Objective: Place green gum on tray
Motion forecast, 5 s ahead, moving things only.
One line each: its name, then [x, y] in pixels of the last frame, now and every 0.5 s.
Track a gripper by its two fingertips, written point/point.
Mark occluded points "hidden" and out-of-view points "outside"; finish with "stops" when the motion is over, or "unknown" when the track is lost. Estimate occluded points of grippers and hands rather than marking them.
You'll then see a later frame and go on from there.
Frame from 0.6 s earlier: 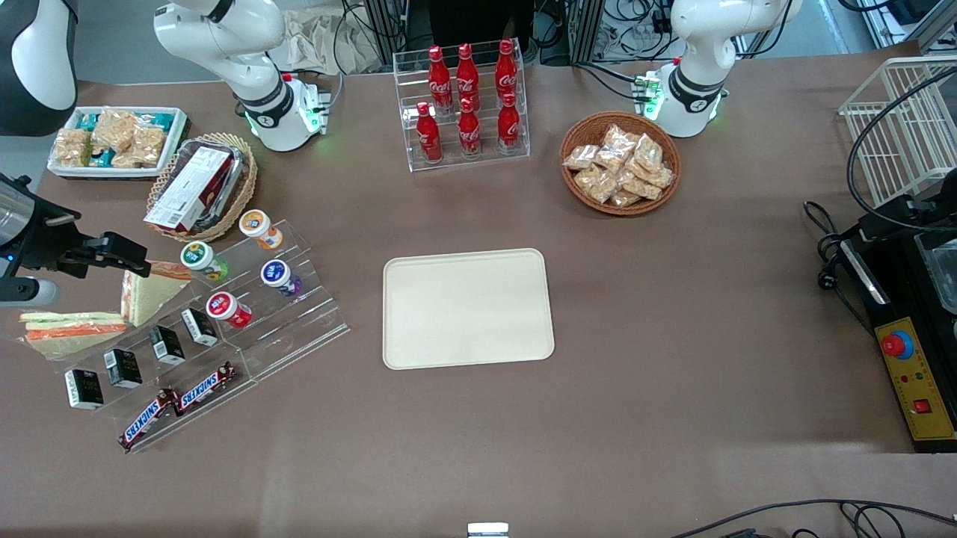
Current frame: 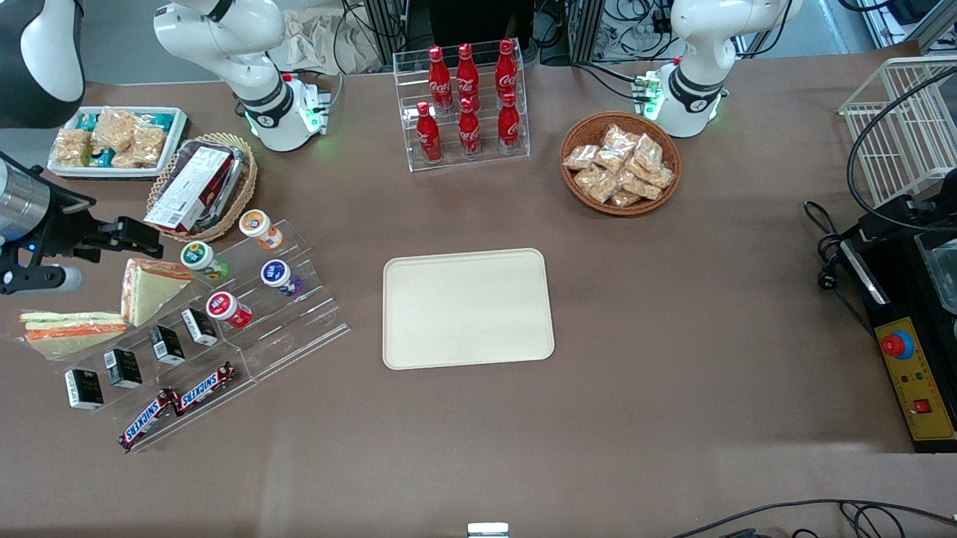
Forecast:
green gum bottle: [203, 262] [203, 262] [203, 262] [203, 262] [203, 262] [203, 264] [191, 266] [139, 236] [183, 219] [334, 236] [396, 264]
gripper: [103, 256]/[160, 253] [115, 225]/[169, 214] [136, 246]/[184, 235] [171, 263]/[214, 253] [175, 263]/[217, 254] [188, 263]/[215, 257] [176, 265]/[203, 259] [119, 234]/[151, 225] [159, 214]/[193, 209] [317, 227]/[349, 230] [385, 256]/[412, 260]

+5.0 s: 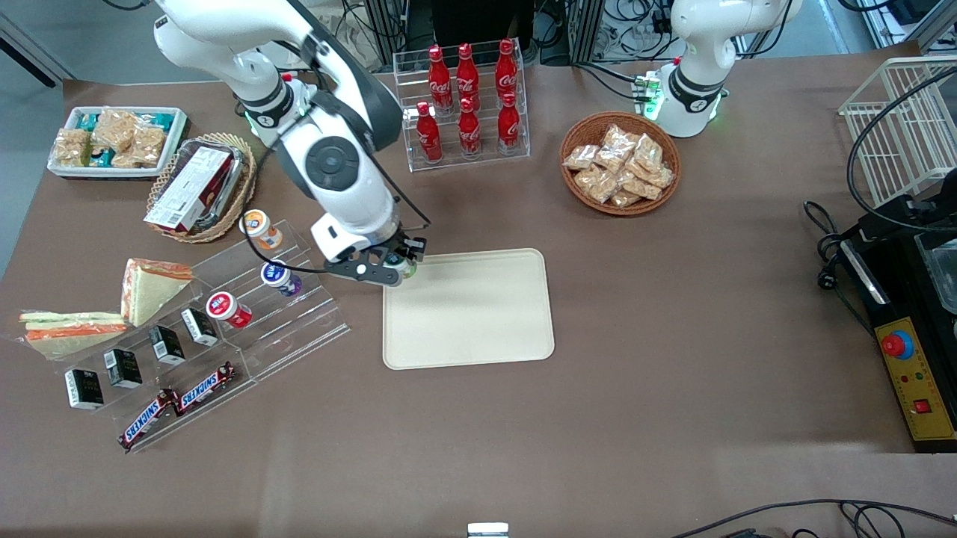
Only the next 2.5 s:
green gum bottle: [399, 266] [401, 279] [402, 291] stops
gripper: [387, 257]/[413, 261] [399, 270]/[423, 274] [394, 283]/[418, 288] [379, 291]/[415, 300] [355, 278]/[399, 289] [256, 250]/[311, 255]

